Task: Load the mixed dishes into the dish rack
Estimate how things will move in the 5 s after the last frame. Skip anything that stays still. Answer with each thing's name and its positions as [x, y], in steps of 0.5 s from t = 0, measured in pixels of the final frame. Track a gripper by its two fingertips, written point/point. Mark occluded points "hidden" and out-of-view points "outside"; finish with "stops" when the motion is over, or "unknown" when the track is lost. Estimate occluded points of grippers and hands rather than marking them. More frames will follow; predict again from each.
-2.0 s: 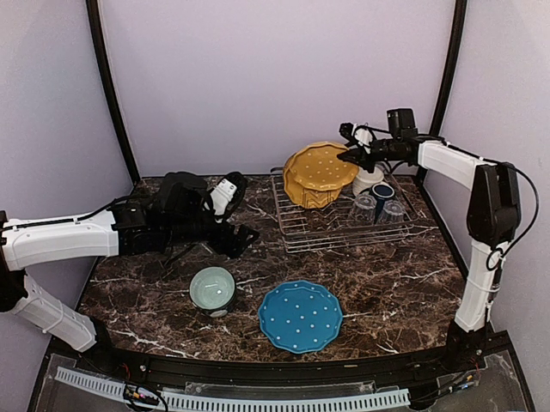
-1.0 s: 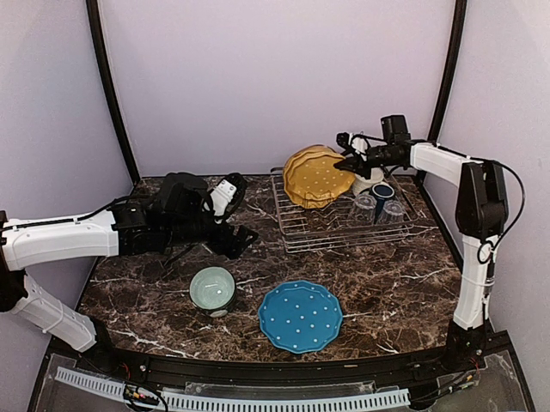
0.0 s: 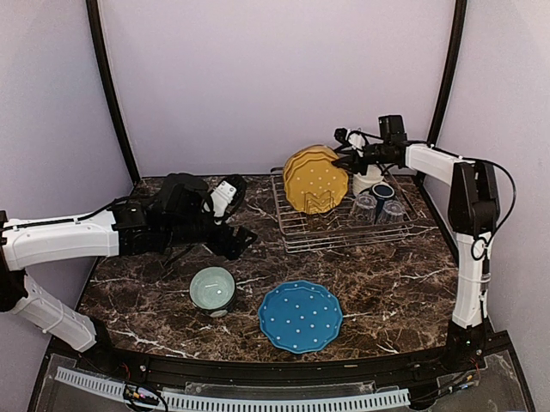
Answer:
blue polka-dot plate: [300, 316] [300, 316] [300, 316] [300, 316] [302, 318] [297, 299] [288, 271] [284, 262] [282, 264] [283, 260] [297, 231]
robot's left gripper: [230, 217]/[256, 237] [248, 246]/[268, 266] [272, 279]/[284, 291] [278, 294]/[283, 300] [282, 296]/[282, 296] [275, 269]/[275, 270] [262, 237]/[263, 237] [257, 231]/[258, 231] [258, 231]/[259, 231] [256, 230]/[257, 230] [247, 210]/[259, 217]
robot's right gripper: [333, 163]/[336, 152] [347, 150]/[355, 137] [336, 194]/[346, 182] [328, 205]/[336, 195] [326, 212]/[339, 200] [329, 217]/[343, 209] [324, 244]/[334, 241] [319, 252]/[326, 251] [307, 257]/[310, 258] [310, 252]/[311, 252] [324, 217]/[325, 216]

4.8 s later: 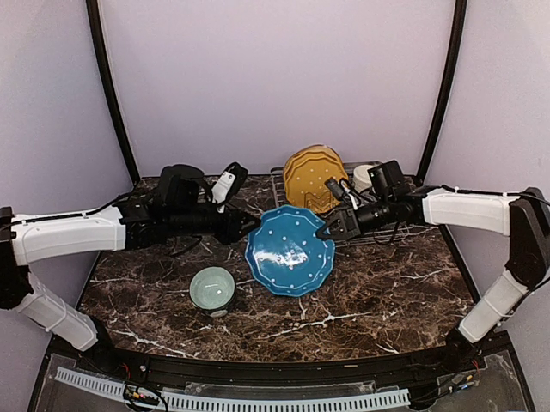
blue polka-dot plate: [290, 251] [306, 208] [324, 184] [330, 172] [322, 165] [314, 168] [313, 172] [317, 182] [320, 191] stops
robot's left gripper: [253, 218]/[260, 222] [231, 195]/[249, 204] [218, 192]/[239, 201] [218, 194]/[239, 203] [219, 197]/[240, 206] [219, 202]/[240, 211] [222, 205]/[243, 215] [222, 204]/[243, 214] [222, 205]/[243, 214] [221, 207]/[241, 216] [211, 221]/[231, 231]
robot's right gripper: [318, 234]/[319, 233] [332, 190]/[333, 189] [344, 148]/[346, 146] [340, 140]/[340, 139] [330, 129]/[330, 128] [320, 138]/[320, 137] [321, 143]/[322, 142] [327, 160]/[327, 159] [330, 165]/[330, 165] [326, 166]/[330, 158] [324, 177]/[337, 152]

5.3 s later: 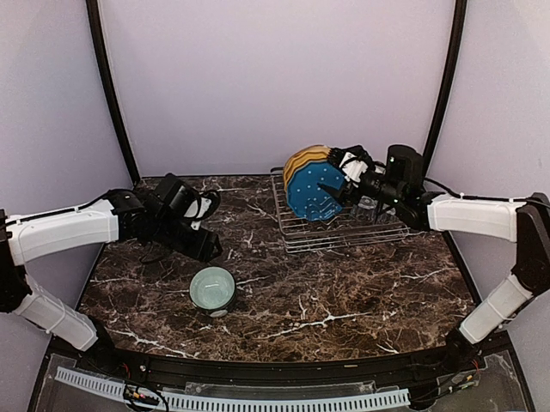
pale green bowl: [212, 288] [214, 288] [220, 288] [223, 281] [242, 249] [260, 218] [268, 208] [270, 208] [272, 213] [276, 213] [304, 203]
robot's left gripper: [203, 244]/[221, 252] [206, 269]/[215, 274] [208, 275]/[209, 276] [209, 269]/[209, 269] [228, 243]/[228, 243] [244, 209]/[244, 209] [252, 206]/[253, 206] [255, 209]/[255, 209] [257, 212]/[257, 212] [257, 212]/[258, 212] [250, 208]/[262, 209]
robot's right gripper: [320, 184]/[336, 153] [314, 209]/[326, 179] [312, 218]/[323, 190] [313, 216]/[329, 196] [297, 221]/[306, 207] [282, 220]/[295, 216] [277, 221]/[288, 219] [275, 220]/[284, 218] [276, 223]/[281, 223] [279, 221]/[285, 221] [302, 216]/[315, 216]

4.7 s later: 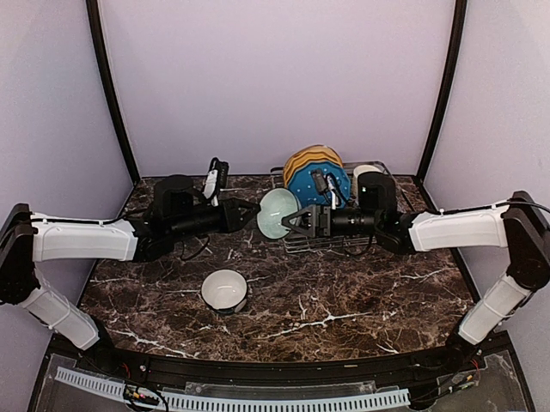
pale green bowl: [278, 214] [323, 197] [336, 204] [343, 211] [342, 212] [340, 214] stops
teal bowl with white interior: [224, 292] [224, 292] [224, 292] [224, 292] [224, 292] [224, 292] [224, 292] [224, 292] [225, 292] [236, 287] [242, 296]
robot's left gripper: [255, 208]/[261, 208] [242, 203]/[256, 205] [235, 203]/[249, 206] [233, 205]/[247, 208] [232, 205]/[246, 208] [229, 205]/[244, 209] [222, 213]/[238, 218] [203, 254]/[220, 261] [208, 283]/[215, 286] [225, 288]/[226, 288] [237, 303]/[238, 303]
robot's right gripper: [283, 221]/[291, 221] [323, 198]/[342, 195] [342, 205]/[362, 195] [339, 218]/[357, 206] [338, 221]/[355, 209] [333, 223]/[356, 207] [327, 222]/[353, 205] [312, 208]/[338, 192] [298, 228]/[321, 209] [278, 281]/[290, 243] [266, 322]/[262, 273]

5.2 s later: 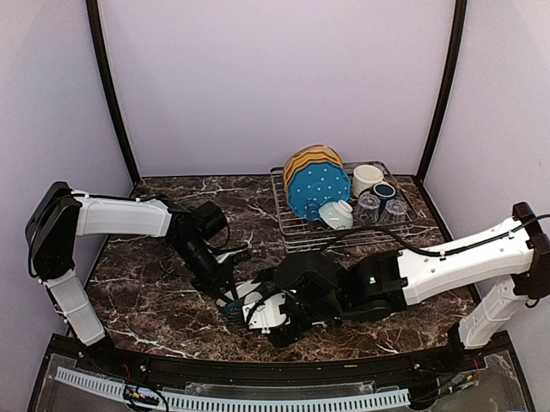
teal bowl with white interior: [242, 301] [245, 312] [246, 315] [247, 317] [256, 304] [282, 234] [300, 203] [301, 210] [299, 215] stops
robot's left gripper: [237, 306]/[238, 306] [241, 315]/[241, 315] [242, 317]/[242, 317] [241, 317]/[246, 317] [238, 297]/[252, 295] [210, 208]/[226, 206] [206, 208]/[223, 205] [209, 212]/[225, 209] stops
robot's right gripper: [262, 329]/[253, 283] [258, 327]/[246, 287] [259, 323]/[249, 295] [261, 324]/[251, 297] [267, 328]/[259, 299] [286, 257]/[294, 231] [297, 201]/[314, 191] [294, 217]/[310, 215] [291, 218]/[307, 218] [289, 212]/[311, 211] [292, 212]/[313, 209]

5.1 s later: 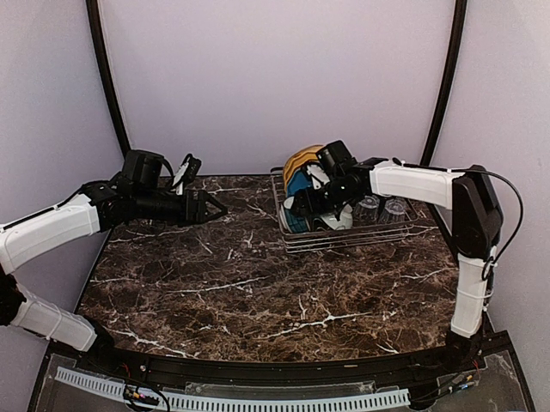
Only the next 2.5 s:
robot's left gripper: [211, 214]/[227, 211] [211, 214]/[227, 211] [211, 216]/[227, 213] [211, 218]/[227, 216] [163, 198]/[194, 197] [138, 177]/[171, 180]
robot's right gripper: [294, 211]/[315, 208] [315, 201]/[334, 202] [324, 204]/[340, 202] [318, 211]/[340, 206] [354, 176]/[384, 169] [380, 177]/[411, 166]

